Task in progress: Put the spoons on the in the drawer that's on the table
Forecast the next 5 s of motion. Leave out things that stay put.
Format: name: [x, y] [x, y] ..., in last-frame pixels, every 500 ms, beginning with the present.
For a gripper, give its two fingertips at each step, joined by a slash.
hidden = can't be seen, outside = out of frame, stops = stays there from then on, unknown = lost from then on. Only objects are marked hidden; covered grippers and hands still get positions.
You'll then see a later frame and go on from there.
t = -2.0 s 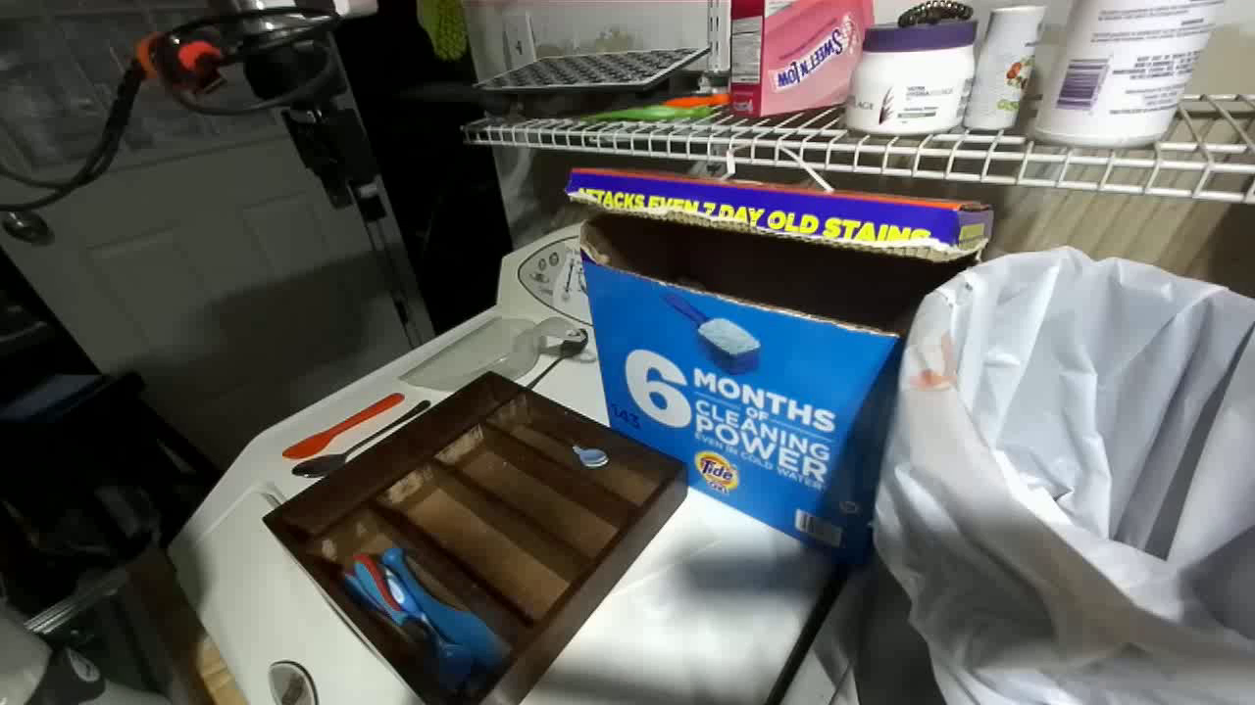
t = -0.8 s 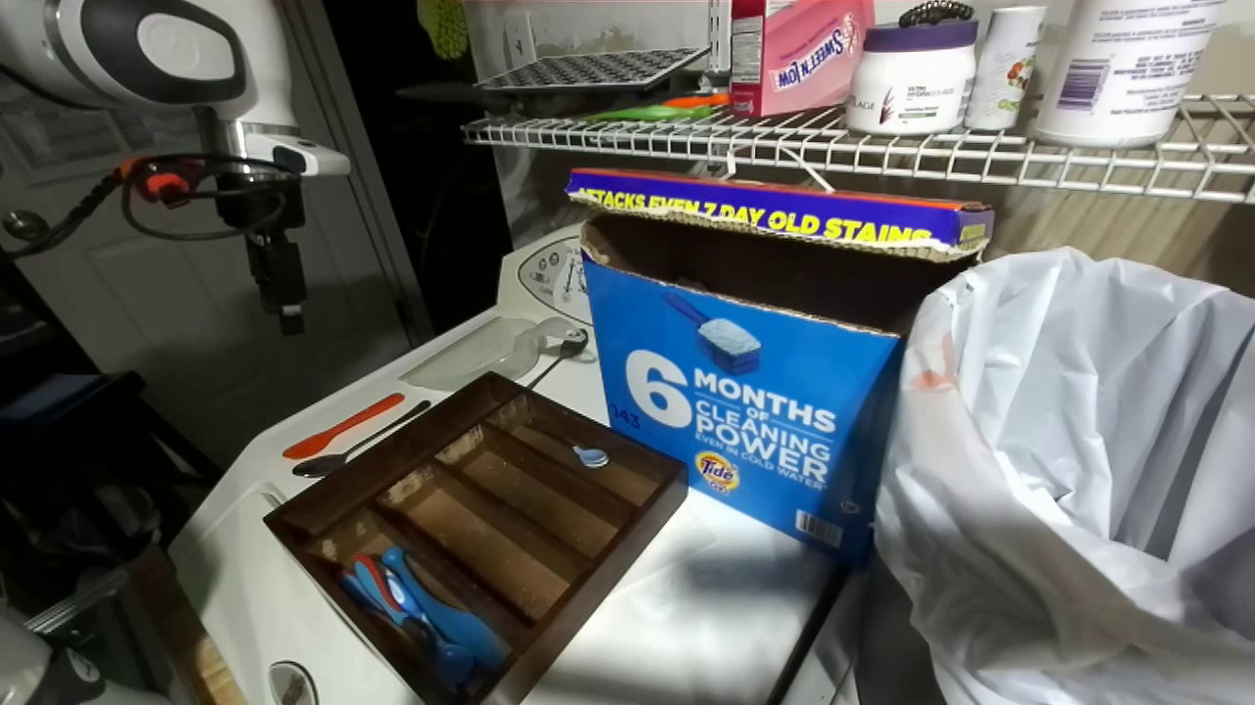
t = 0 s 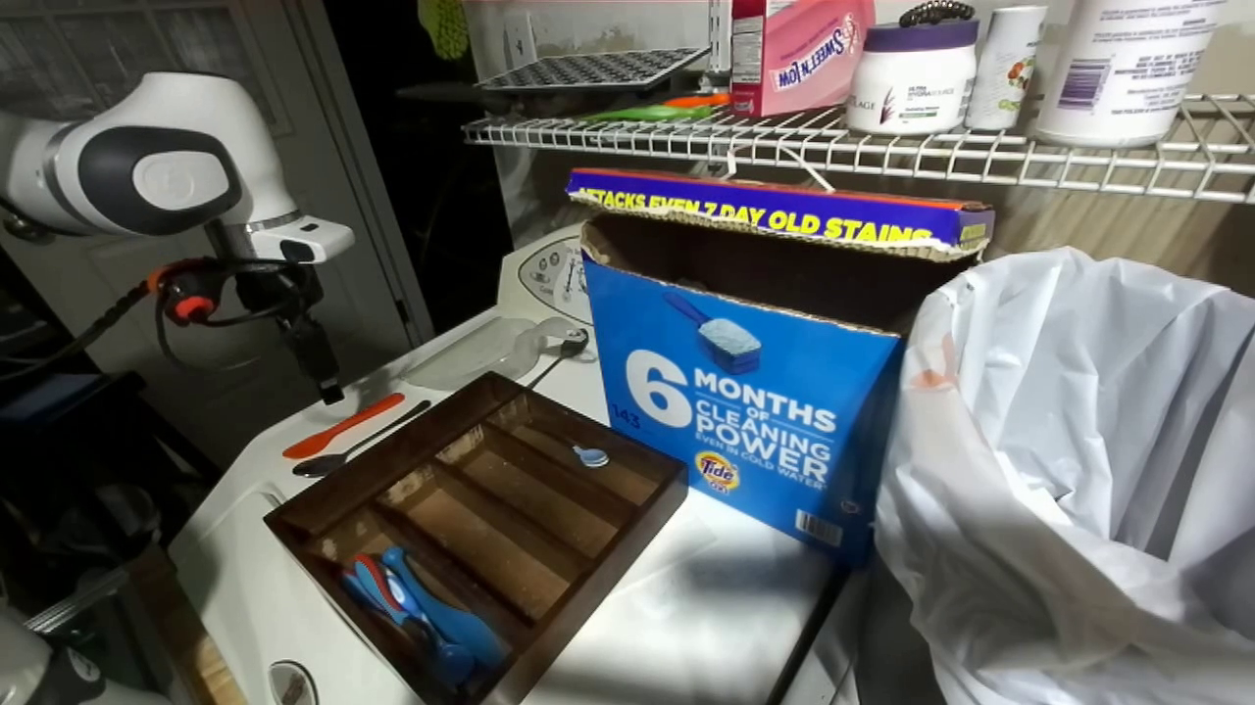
black spoon: [359, 441] [359, 441] [359, 441] [359, 441] [359, 441] [359, 441] [359, 441] [359, 441] [359, 439] [363, 435] [371, 406]
gripper: [333, 400]/[314, 376] [336, 408]/[317, 382] [335, 426]/[316, 399] [346, 425]/[324, 401] [349, 438]/[325, 413] [351, 460]/[328, 431] [349, 467]/[333, 444] [355, 460]/[342, 442] [353, 451]/[351, 449] [355, 448]/[353, 445] [363, 421]/[362, 419]

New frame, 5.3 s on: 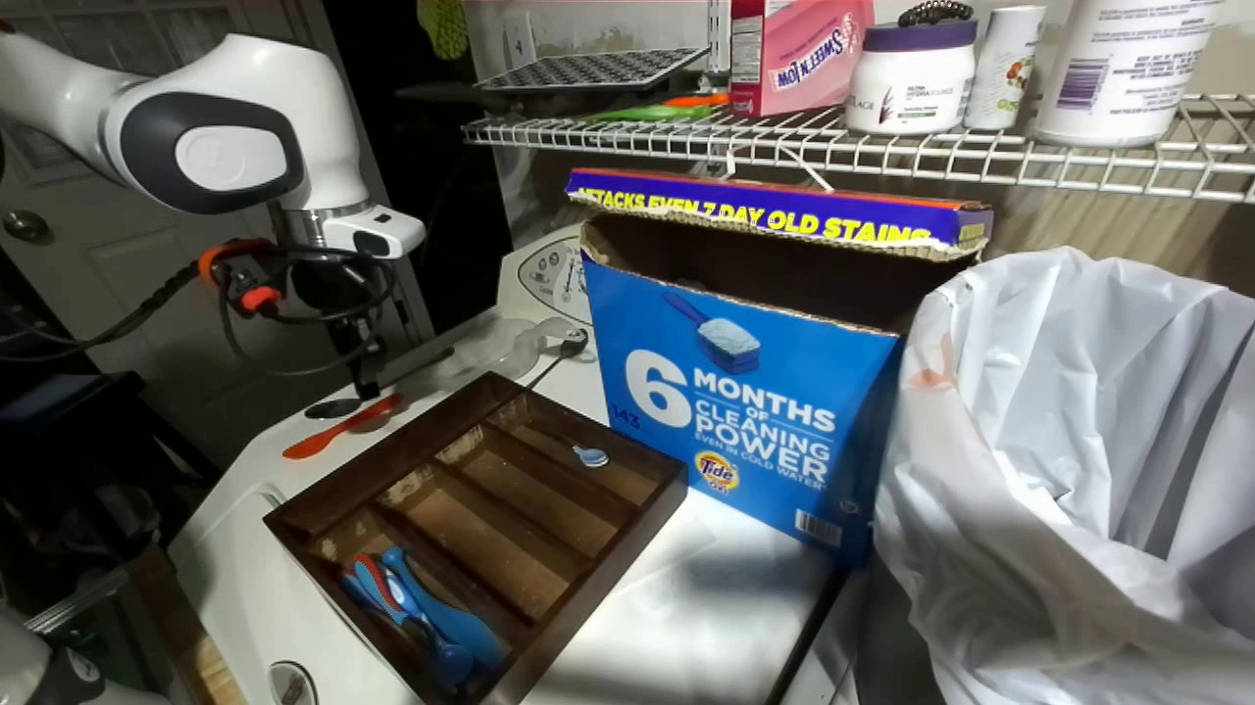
black spoon: [376, 386] [377, 394] [378, 403] [378, 414] [376, 436] [377, 456] [380, 460] [383, 463] [388, 467] [391, 476] [392, 480]
gripper: [370, 398]/[368, 396] [371, 395]/[369, 393] [375, 406]/[372, 404] [373, 427]/[371, 425] [369, 453]/[366, 451] [369, 471]/[366, 468] [372, 477]/[369, 474] [374, 479]/[372, 476] [380, 483]/[377, 480] [389, 483]/[376, 471] [406, 443]/[370, 416]

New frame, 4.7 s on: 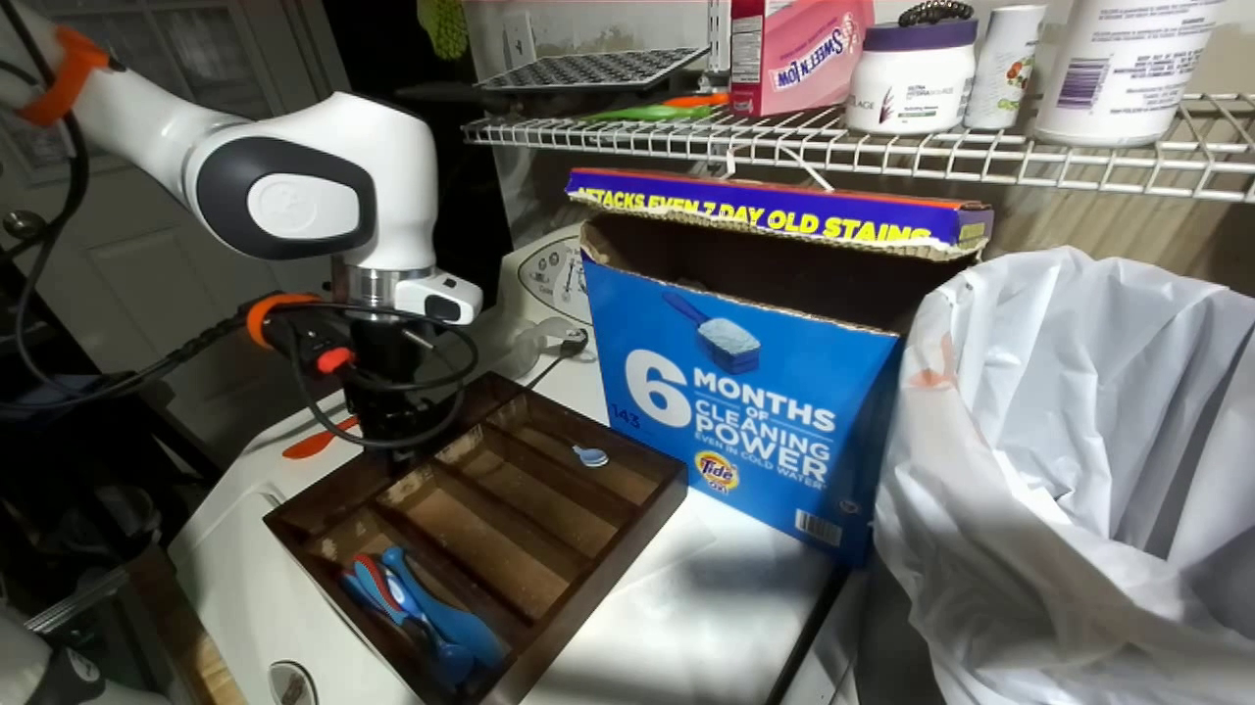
gripper: [397, 476]/[375, 458] [408, 424]/[364, 395] [380, 386]/[340, 361] [314, 380]/[280, 355] [298, 416]/[266, 385] [316, 427]/[285, 398] [317, 431]/[286, 403] [335, 431]/[300, 410] [353, 428]/[318, 409] [357, 432]/[332, 419] [352, 424]/[344, 420]

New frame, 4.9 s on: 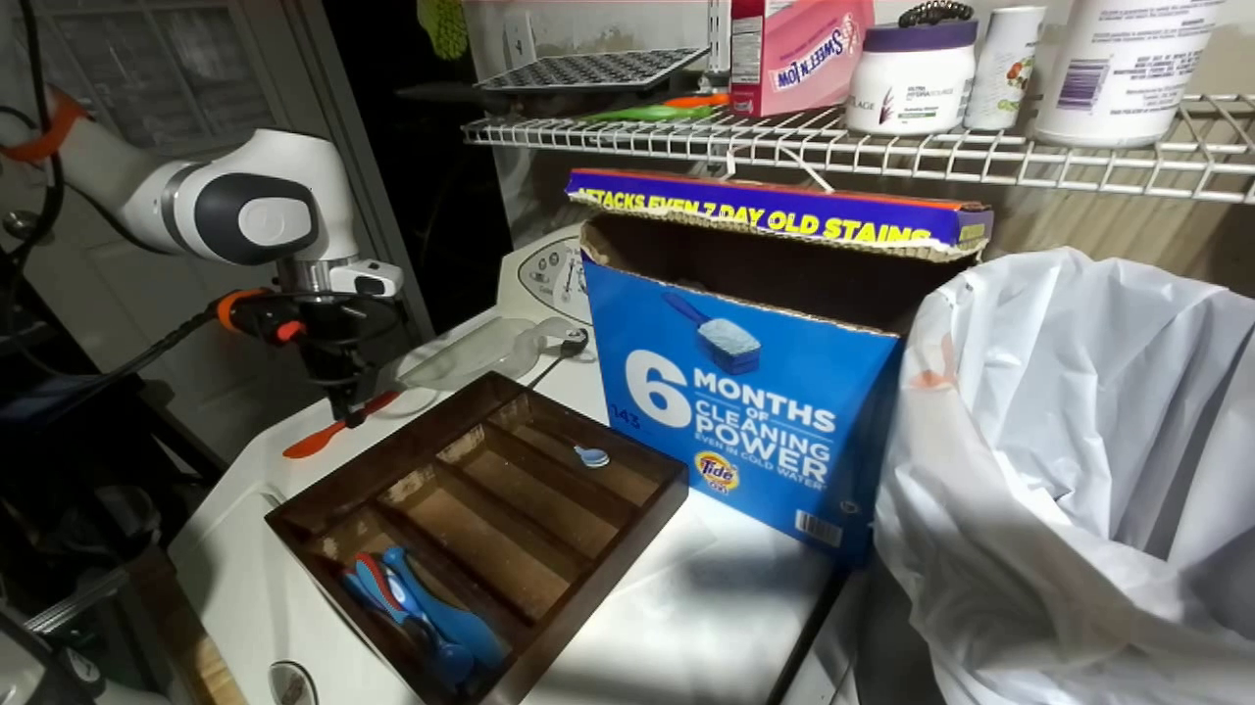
orange silicone spoon: [341, 423] [335, 424] [326, 413] [322, 402] [329, 409] [357, 423] [380, 436] [397, 440] stops
gripper: [355, 425]/[342, 419] [346, 428]/[339, 424] [341, 415]/[334, 411] [339, 403]/[333, 400] [339, 406]/[333, 403] [375, 421]/[371, 418] [393, 436]/[391, 433] [415, 441]/[413, 437] stops

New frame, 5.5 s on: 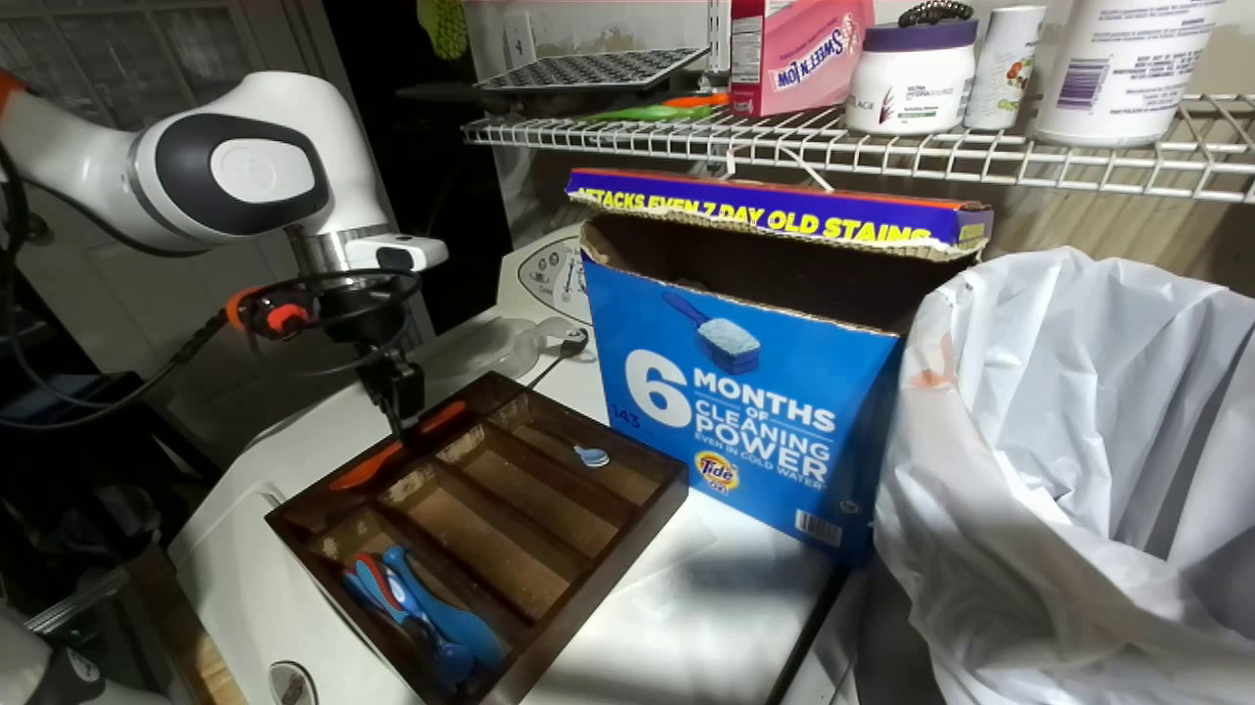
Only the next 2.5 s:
orange silicone spoon: [398, 446] [385, 458] [398, 480] stops
gripper: [414, 445]/[408, 441] [403, 455]/[396, 451] [408, 448]/[386, 436] [410, 409]/[382, 397] [401, 366]/[378, 358] [390, 345]/[371, 338]

